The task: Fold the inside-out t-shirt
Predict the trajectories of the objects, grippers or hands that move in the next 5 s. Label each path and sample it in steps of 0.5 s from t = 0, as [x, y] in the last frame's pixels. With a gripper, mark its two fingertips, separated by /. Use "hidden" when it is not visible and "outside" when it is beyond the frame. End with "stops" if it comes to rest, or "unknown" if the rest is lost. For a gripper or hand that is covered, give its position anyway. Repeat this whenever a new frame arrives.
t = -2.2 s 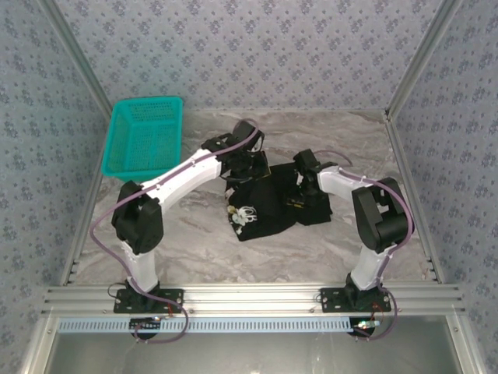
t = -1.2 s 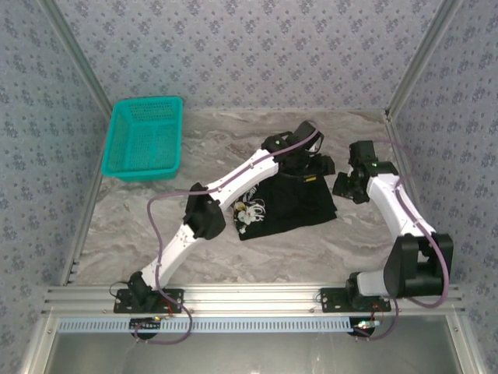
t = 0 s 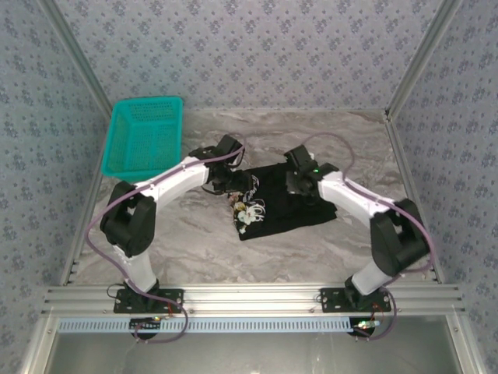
robot's left gripper: [230, 191]/[248, 188] [241, 197]/[259, 196] [239, 200]/[257, 201] [237, 202]/[255, 203] [236, 201]/[254, 203] [235, 199]/[253, 201] [234, 197]/[252, 198] [233, 198]/[251, 199] [233, 198]/[251, 199] [235, 188]/[254, 189] [251, 176]/[266, 177]
robot's right gripper: [295, 183]/[301, 184] [334, 211]/[345, 216] [319, 194]/[336, 199] [337, 193]/[350, 198] [298, 164]/[314, 167] [297, 165]/[297, 165] [294, 164]/[306, 167] [298, 170]/[300, 170] [317, 159]/[320, 159] [319, 162]/[332, 163] [306, 203]/[317, 206]

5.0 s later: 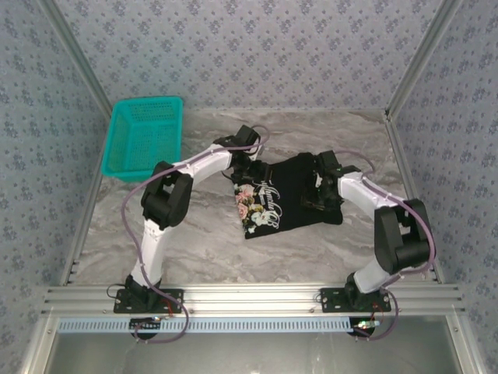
black floral-print t-shirt: [288, 196] [269, 193] [260, 201] [258, 203] [257, 203] [256, 199] [259, 141] [264, 172] [266, 192] [266, 185] [266, 185]
robot's left gripper: [251, 176]/[266, 177] [228, 201]/[244, 201] [218, 188]/[238, 186] [215, 176]/[234, 172] [221, 175]/[232, 171] [240, 169]/[241, 169] [236, 115]/[236, 115] [239, 169]/[240, 169] [241, 185]/[242, 185] [228, 180]/[236, 178] [221, 169]/[238, 167]
robot's right gripper: [306, 203]/[317, 206] [296, 180]/[307, 179] [291, 160]/[307, 161] [282, 168]/[297, 172] [275, 170]/[285, 173] [272, 167]/[274, 168] [282, 114]/[284, 114] [279, 170]/[280, 170] [286, 182]/[287, 182] [291, 177]/[301, 179] [285, 168]/[302, 167]

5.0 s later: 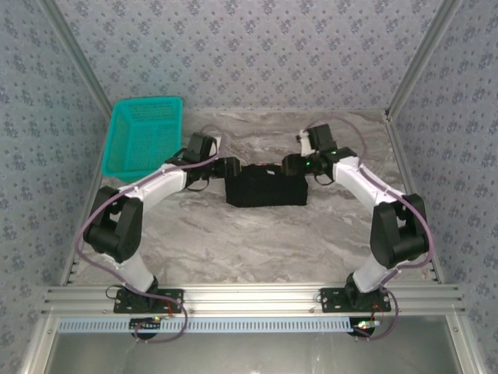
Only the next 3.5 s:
black floral-print t-shirt: [266, 185] [274, 182] [279, 180] [296, 172] [321, 159] [342, 149] stops
robot's left gripper: [220, 169]/[237, 167] [240, 186]/[254, 186] [241, 167]/[259, 167] [207, 172]/[226, 168] [199, 172]/[219, 169] [181, 172]/[207, 168] [133, 190]/[160, 183] [138, 183]/[164, 180]
robot's right gripper: [286, 167]/[303, 167] [273, 181]/[285, 181] [283, 171]/[298, 169] [282, 175]/[298, 172] [328, 151]/[344, 149] [313, 149]/[333, 143] [337, 186]/[365, 188] [335, 181]/[362, 183]

